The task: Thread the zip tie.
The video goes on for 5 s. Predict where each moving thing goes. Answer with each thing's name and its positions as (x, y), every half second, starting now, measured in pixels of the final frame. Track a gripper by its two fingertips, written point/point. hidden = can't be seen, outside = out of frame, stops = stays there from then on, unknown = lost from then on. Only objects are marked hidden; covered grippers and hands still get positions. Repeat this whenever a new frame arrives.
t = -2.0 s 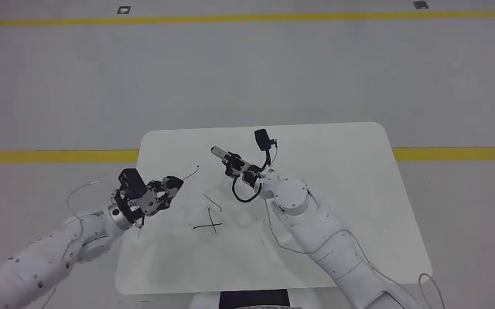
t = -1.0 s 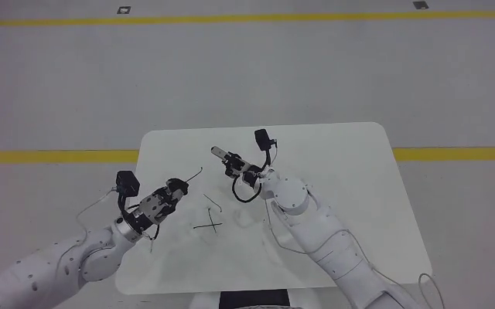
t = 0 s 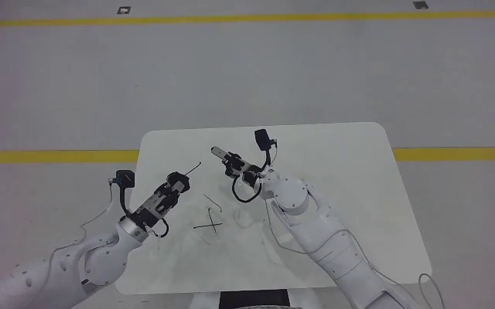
robot's left gripper: (186, 177)/(186, 177) (183, 174)/(183, 174) (187, 166)/(187, 166) (189, 168)/(189, 167) (182, 173)/(182, 173) (178, 178)/(178, 177) stops
robot's right gripper: (211, 148)/(229, 167) (221, 144)/(232, 165) (231, 147)/(233, 170) (227, 152)/(227, 175) (229, 154)/(224, 179) (220, 157)/(213, 181) (207, 161)/(205, 171) (204, 165)/(202, 174) (201, 172)/(201, 172) stops

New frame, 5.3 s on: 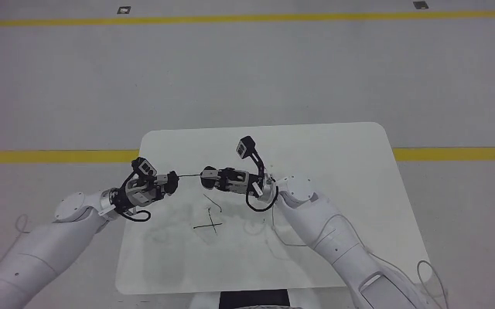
black zip tie: (188, 175) (188, 178) (187, 181) (185, 183) (181, 183) (176, 184) (170, 189) (150, 179) (142, 178) stops
robot's left gripper: (179, 178)/(178, 178) (189, 190)/(177, 175) (192, 200)/(170, 168) (194, 197)/(175, 170) (193, 185)/(193, 184) (191, 183)/(191, 183) (188, 190)/(187, 190) (154, 176)/(154, 175) stops
robot's right gripper: (200, 174)/(200, 174) (198, 176)/(198, 176) (195, 177)/(195, 177) (192, 183)/(192, 183) (191, 185)/(191, 185) (192, 183)/(193, 183) (209, 164)/(212, 181) (209, 164)/(212, 181) (189, 192)/(221, 191) (188, 211)/(225, 198) (184, 230)/(223, 209)

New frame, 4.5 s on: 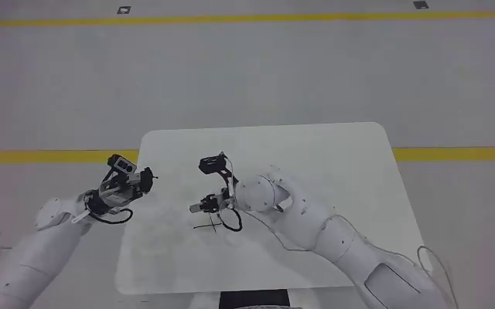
robot's right gripper: (188, 211)/(225, 198) (184, 230)/(223, 209) (182, 234)/(220, 212) (180, 230)/(218, 210) (186, 228)/(222, 207) (198, 222)/(216, 211) (195, 232)/(209, 222) (200, 227)/(213, 219) (206, 224)/(213, 219) (208, 223)/(213, 220) (209, 220)/(209, 220)

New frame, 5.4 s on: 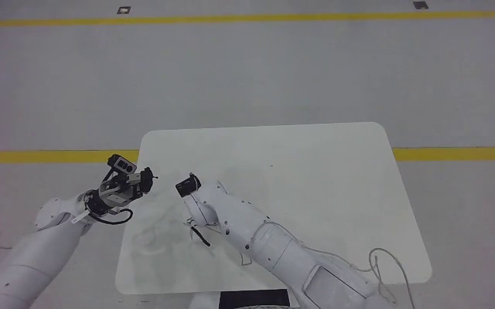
black zip tie: (142, 178) (142, 178) (142, 178) (142, 178) (146, 175) (152, 171) stops
black zip tie: hidden (204, 201) (201, 183) (194, 160) (185, 148) (179, 144) (176, 147) (171, 152) stops
robot's left gripper: (153, 175)/(153, 175) (153, 175)/(153, 175) (153, 175)/(153, 175) (153, 175)/(153, 175) (157, 173)/(157, 173) (163, 169)/(163, 169) stops
robot's right gripper: (209, 218)/(209, 218) (207, 210)/(207, 210) (203, 202)/(203, 202) (188, 153)/(188, 153) (189, 145)/(190, 145) (176, 144)/(177, 144) (175, 146)/(176, 146) (168, 151)/(169, 151) stops

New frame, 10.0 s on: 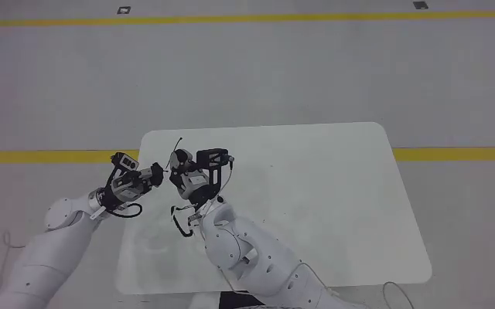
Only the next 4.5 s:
black zip tie: (152, 171) (152, 171) (151, 168) (147, 165) (145, 167) (146, 165) (149, 157) stops
black zip tie: (172, 153) (172, 153) (172, 153) (172, 153) (175, 153) (176, 149) (179, 147) (178, 143) (171, 142) (171, 142)
robot's left gripper: (163, 169)/(163, 169) (163, 169)/(163, 169) (162, 166)/(162, 165) (158, 162)/(157, 162) (157, 163)/(156, 163) (158, 162)/(158, 162) (160, 152)/(160, 152) stops
robot's right gripper: (171, 153)/(171, 153) (171, 153)/(171, 153) (171, 153)/(171, 153) (171, 153)/(171, 153) (173, 153)/(174, 153) (173, 149)/(174, 149) (179, 147)/(179, 147) (176, 142)/(176, 142) (169, 142)/(170, 142) (169, 143)/(169, 142)

